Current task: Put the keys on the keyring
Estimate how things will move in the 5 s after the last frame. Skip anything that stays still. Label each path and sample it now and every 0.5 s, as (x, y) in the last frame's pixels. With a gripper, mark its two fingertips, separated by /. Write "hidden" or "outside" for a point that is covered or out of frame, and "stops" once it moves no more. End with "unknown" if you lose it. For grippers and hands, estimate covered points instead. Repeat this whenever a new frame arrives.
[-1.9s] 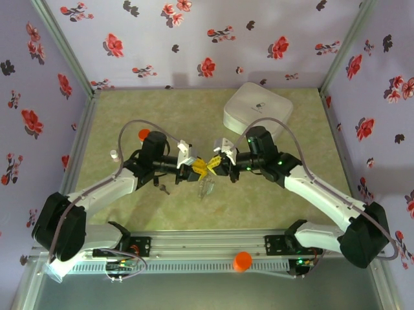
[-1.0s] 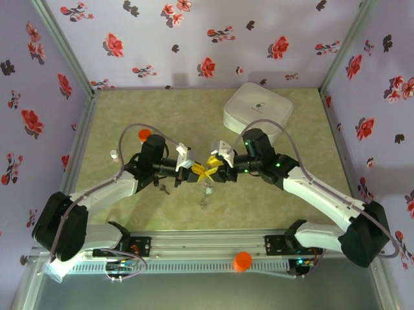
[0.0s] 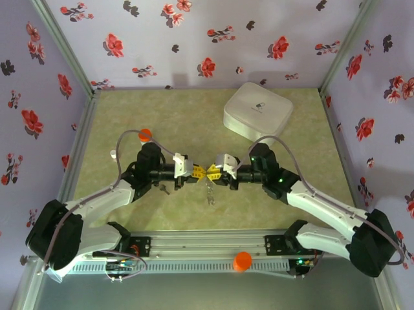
large metal keyring with yellow grip: (210, 187) (209, 188) (208, 188) (206, 188) (205, 186) (207, 187) (207, 188) (207, 188) (207, 184) (197, 166) (184, 148)
key with pale green tag: (210, 185) (210, 186) (210, 188) (210, 188) (210, 186) (210, 185) (209, 186) (209, 187) (209, 183) (201, 166) (191, 149)
robot's left gripper: (206, 174)/(206, 174) (206, 176)/(206, 176) (206, 174)/(206, 176) (206, 175)/(206, 175) (205, 174)/(205, 174) (207, 175)/(207, 175) (207, 176)/(207, 176) (207, 175)/(207, 177) (206, 171)/(206, 171) (194, 151)/(194, 151) (181, 136)/(181, 136)
robot's right gripper: (208, 176)/(209, 172) (208, 175)/(208, 175) (208, 175)/(208, 175) (213, 180)/(215, 170) (215, 180)/(216, 173) (211, 179)/(211, 174) (209, 178)/(210, 177) (208, 177)/(208, 177) (211, 179)/(213, 168) (213, 176)/(217, 167) (182, 202)/(184, 192)

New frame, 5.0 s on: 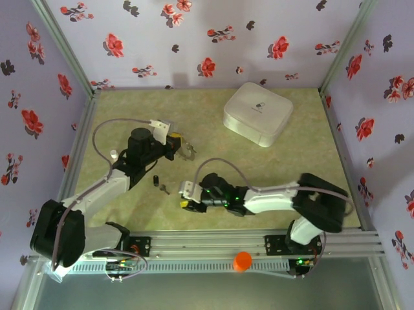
large metal keyring with yellow grip: (184, 148) (184, 147) (184, 146) (184, 146) (186, 150) (188, 152) (190, 156) (191, 158) stops
key with black tag: (160, 185) hidden hidden hidden hidden (221, 198) (224, 200) (224, 200) (224, 199) (225, 198) (226, 196)
robot's left gripper: (181, 137)/(181, 137) (178, 132)/(178, 132) (178, 132)/(178, 132) (178, 132)/(178, 132) (181, 134)/(181, 134) (183, 138)/(183, 138) (186, 141)/(186, 141) stops
robot's right gripper: (182, 202)/(185, 192) (158, 192)/(162, 182) (156, 188)/(156, 187) (163, 190)/(163, 190) (196, 194)/(196, 194) (224, 193)/(224, 193) stops

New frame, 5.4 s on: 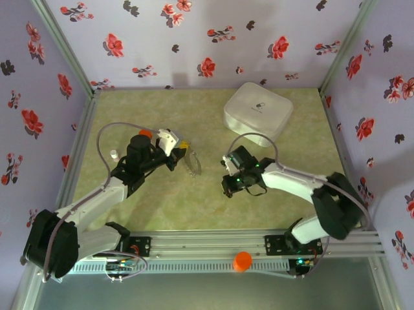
large metal keyring with yellow grip: (191, 160) (199, 171) (203, 178) (204, 180) (205, 182) (206, 183) (206, 182) (206, 182) (206, 183) (207, 187) (207, 188)
key with black tag: (228, 194) (221, 174) hidden hidden hidden hidden (210, 165) (209, 165) (209, 169) (210, 177) (210, 178)
key with pale green tag: (194, 156) (204, 170) (209, 176) (209, 179) (209, 182) (210, 184) stops
robot's left gripper: (188, 145)/(188, 145) (198, 156)/(198, 156) (204, 163)/(204, 163) (208, 167)/(208, 167) (208, 169)/(208, 169) (208, 169)/(208, 169) (208, 168)/(208, 168) (208, 168)/(208, 168) (206, 166)/(206, 166) (207, 175)/(207, 175) (207, 175)/(207, 175)
robot's right gripper: (225, 188)/(225, 188) (221, 168)/(222, 168) (221, 164)/(221, 164) (217, 164)/(217, 164) (214, 165)/(214, 165) (213, 166)/(213, 166) (213, 167)/(213, 167) (212, 171)/(212, 171) (212, 173)/(214, 166) (212, 177)/(214, 170) (210, 175)/(210, 172)

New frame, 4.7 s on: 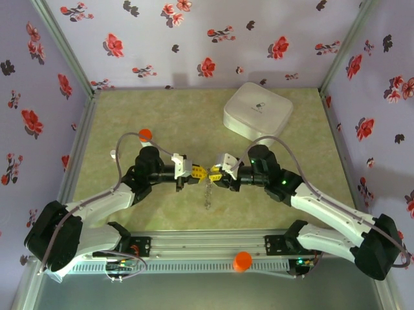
key with black tag: (210, 178) (210, 179) (212, 177) (206, 187) (208, 184) (212, 178) (212, 178) (213, 180) (217, 178) (217, 181) (217, 184)
key with pale green tag: (210, 185) (211, 187) (212, 184) (210, 193) (210, 190) (211, 185) (213, 188) (213, 188) (218, 189) (216, 188) (216, 192)
robot's left gripper: (207, 175)/(207, 175) (207, 175)/(207, 175) (206, 170)/(206, 176) (207, 177)/(207, 181) (207, 177)/(207, 177) (209, 173)/(209, 173) (211, 173)/(211, 173) (213, 172)/(213, 172) (215, 170)/(215, 170) (217, 175)/(217, 175) (217, 177)/(217, 177)
robot's right gripper: (211, 176)/(212, 171) (210, 174)/(210, 174) (214, 175)/(214, 175) (209, 179)/(209, 179) (213, 177)/(215, 170) (215, 184)/(217, 176) (214, 178)/(216, 171) (215, 174)/(215, 174) (217, 180)/(219, 174) (219, 175)/(221, 170) (219, 179)/(220, 175)

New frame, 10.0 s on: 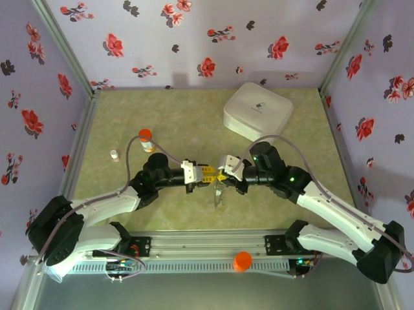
robot's left gripper: (216, 173)/(217, 177) (217, 178)/(217, 178) (215, 178)/(215, 178) (216, 178)/(216, 178) (215, 175)/(216, 181) (217, 182)/(217, 183) stops
robot's right gripper: (219, 177)/(219, 177) (219, 181)/(219, 175) (219, 182)/(221, 173) (218, 178)/(219, 174) (218, 179)/(218, 178) (217, 183)/(217, 183) (222, 183)/(223, 177) (222, 186)/(224, 180) (222, 183)/(222, 182) (224, 180)/(226, 175) (218, 182)/(219, 177)

